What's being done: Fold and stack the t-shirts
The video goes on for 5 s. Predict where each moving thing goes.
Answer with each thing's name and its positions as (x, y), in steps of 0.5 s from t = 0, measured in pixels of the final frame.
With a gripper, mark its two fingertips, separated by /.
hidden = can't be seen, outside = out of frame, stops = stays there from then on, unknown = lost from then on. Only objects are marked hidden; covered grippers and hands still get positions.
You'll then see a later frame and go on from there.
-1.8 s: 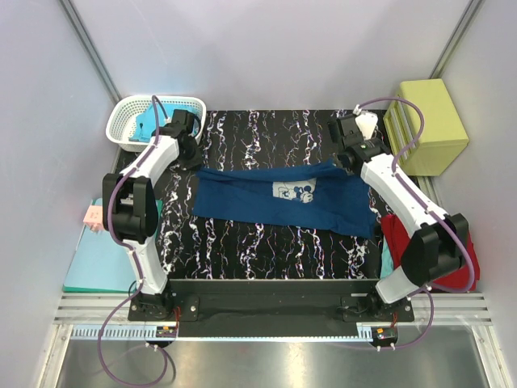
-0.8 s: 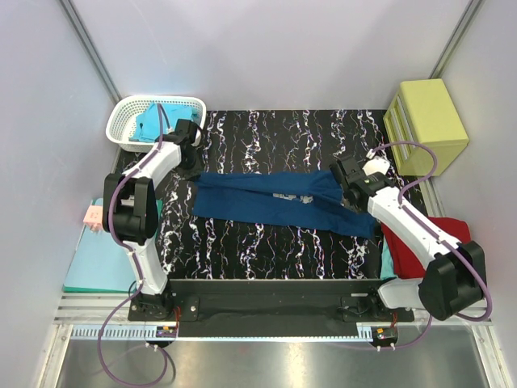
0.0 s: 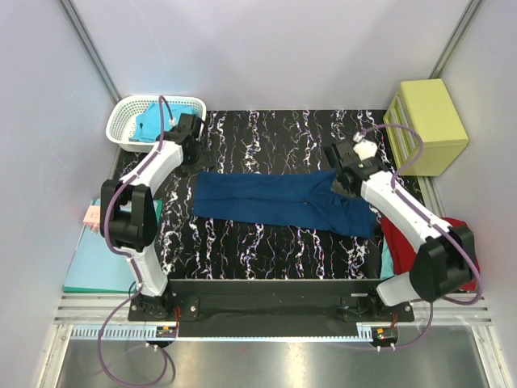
left gripper: (192, 173)/(212, 167) (197, 179)/(218, 174) (199, 181)/(220, 175) (201, 183)/(223, 177) (203, 185)/(227, 180) (204, 186)/(229, 182) (205, 188)/(229, 185) (208, 184)/(232, 181) (205, 180)/(231, 176) (211, 179)/(238, 176) (217, 187)/(242, 185)
right gripper: (332, 190)/(350, 197) (324, 191)/(344, 196) (325, 194)/(346, 199) (325, 200)/(346, 206) (321, 216)/(343, 222) (326, 202)/(347, 208) (331, 183)/(351, 189) (337, 185)/(356, 192) (341, 174)/(359, 181) (346, 175)/(366, 183) (343, 193)/(363, 201)

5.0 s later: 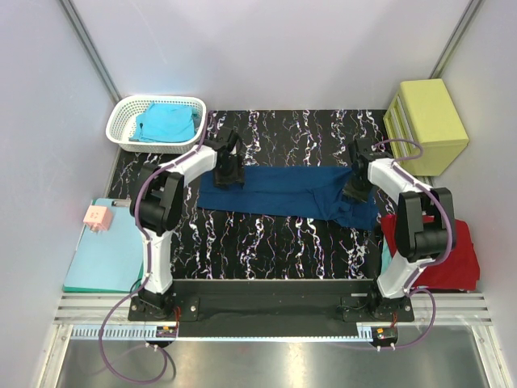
dark blue t-shirt: (292, 193) (292, 193) (287, 196) (284, 201) (281, 201) (278, 201) (277, 201) (277, 201) (277, 201) (284, 204) (284, 206)
left gripper: (217, 187)/(242, 185) (216, 188)/(241, 187) (213, 204)/(239, 203) (218, 221)/(243, 224) (231, 227)/(257, 234) (245, 234)/(270, 243) (234, 202)/(257, 207) (225, 216)/(249, 223) (224, 219)/(248, 226) (244, 232)/(268, 242) (259, 235)/(282, 244)
right gripper: (343, 193)/(364, 201) (341, 194)/(361, 202) (335, 177)/(354, 185) (326, 162)/(344, 169) (318, 155)/(335, 162) (309, 147)/(326, 154) (312, 138)/(329, 145) (320, 163)/(339, 170) (318, 167)/(337, 174) (312, 151)/(329, 158) (302, 149)/(319, 155)

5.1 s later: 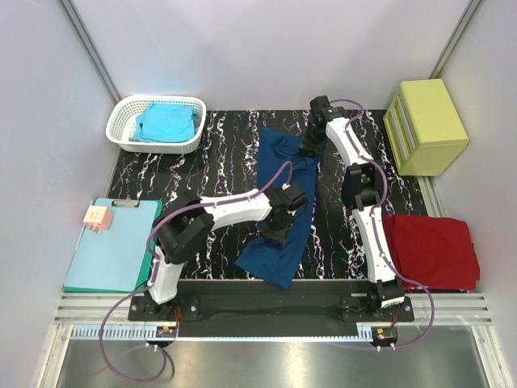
dark blue t-shirt: (284, 206) (284, 207) (283, 208) (283, 207) (281, 204) (275, 198) (271, 195) stops
left gripper: (261, 235)/(284, 244) (256, 206)/(279, 212) (251, 178)/(275, 179) (250, 166)/(274, 167) (249, 161)/(273, 162) (239, 154)/(265, 153) (233, 141)/(256, 137) (237, 188)/(259, 188) (234, 225)/(255, 226) (224, 246)/(245, 249) (231, 258)/(251, 259)
right gripper: (301, 149)/(318, 155) (301, 179)/(320, 182) (301, 209)/(322, 210) (297, 220)/(319, 220) (296, 219)/(317, 220) (295, 207)/(317, 208) (306, 187)/(325, 190) (299, 217)/(317, 222) (291, 239)/(310, 244) (283, 249)/(303, 253) (280, 265)/(301, 270)

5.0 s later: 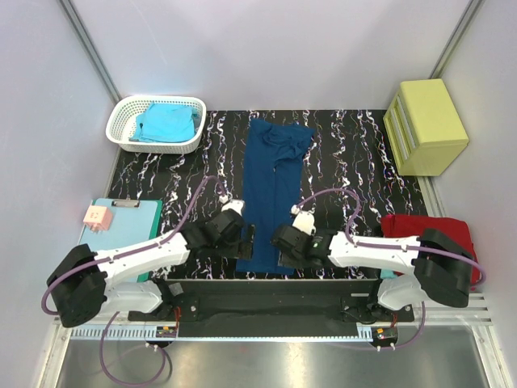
dark blue t-shirt: (271, 195) (271, 195) (271, 195) (271, 195) (271, 195) (271, 195) (271, 195) (272, 195) (274, 197) (275, 193) (276, 181)
left gripper: (230, 257)/(250, 259) (236, 262)/(257, 264) (235, 264)/(255, 266) (234, 266)/(254, 268) (236, 271)/(255, 275) (236, 272)/(255, 275) (238, 271)/(254, 274) (242, 270)/(246, 271) (244, 269)/(247, 270) (249, 256)/(252, 257) (251, 231)/(254, 232)
right gripper: (279, 264)/(300, 269) (288, 272)/(309, 276) (284, 270)/(304, 275) (280, 269)/(300, 274) (290, 272)/(310, 277) (280, 269)/(299, 273) (282, 270)/(300, 275) (283, 271)/(295, 274) (285, 272)/(289, 273) (285, 262)/(288, 263) (288, 232)/(292, 233)

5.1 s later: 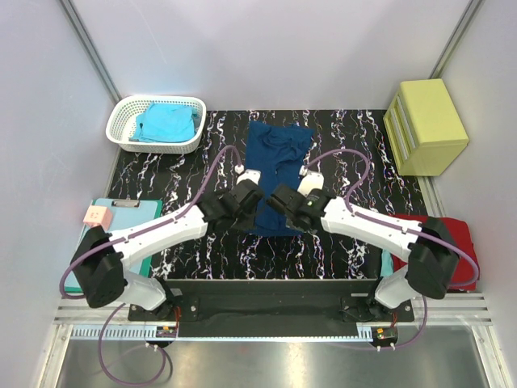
dark blue t-shirt: (276, 179) (276, 172) (276, 167) (276, 167) (276, 167) (276, 168) (278, 183) (286, 216) (286, 222) stops
left gripper: (250, 226)/(254, 227) (254, 192)/(257, 193) (251, 164)/(255, 164) (248, 182)/(261, 183) (246, 200)/(267, 202) (245, 210)/(266, 213) (242, 226)/(263, 229) (234, 263)/(258, 271) (237, 266)/(258, 271) (247, 245)/(267, 249) (252, 238)/(273, 242)
right gripper: (289, 226)/(292, 226) (287, 190)/(290, 190) (285, 163)/(288, 164) (283, 183)/(295, 184) (281, 202)/(301, 204) (281, 206)/(302, 208) (280, 223)/(302, 227) (290, 260)/(314, 265) (294, 254)/(317, 260) (295, 207)/(317, 213) (294, 175)/(316, 181)

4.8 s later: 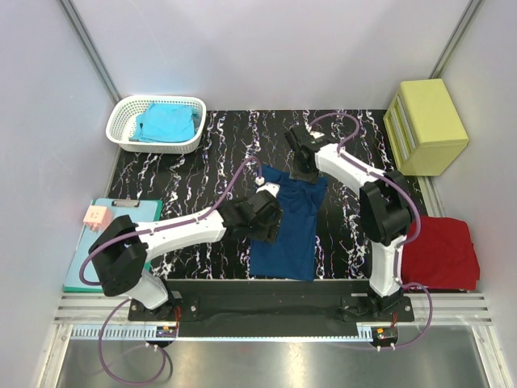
left gripper: (253, 238)/(274, 242) (251, 238)/(271, 242) (248, 238)/(269, 241) (246, 239)/(266, 243) (244, 249)/(264, 253) (243, 259)/(262, 264) (243, 267)/(262, 272) (247, 268)/(266, 274) (249, 266)/(268, 272) stops
right gripper: (291, 177)/(313, 183) (299, 172)/(320, 177) (307, 166)/(327, 172) (312, 168)/(331, 173) (306, 203)/(327, 209) (300, 237)/(322, 244) (298, 264)/(320, 271) (301, 270)/(322, 276) (302, 268)/(324, 274) (303, 265)/(325, 271) (298, 268)/(320, 275)

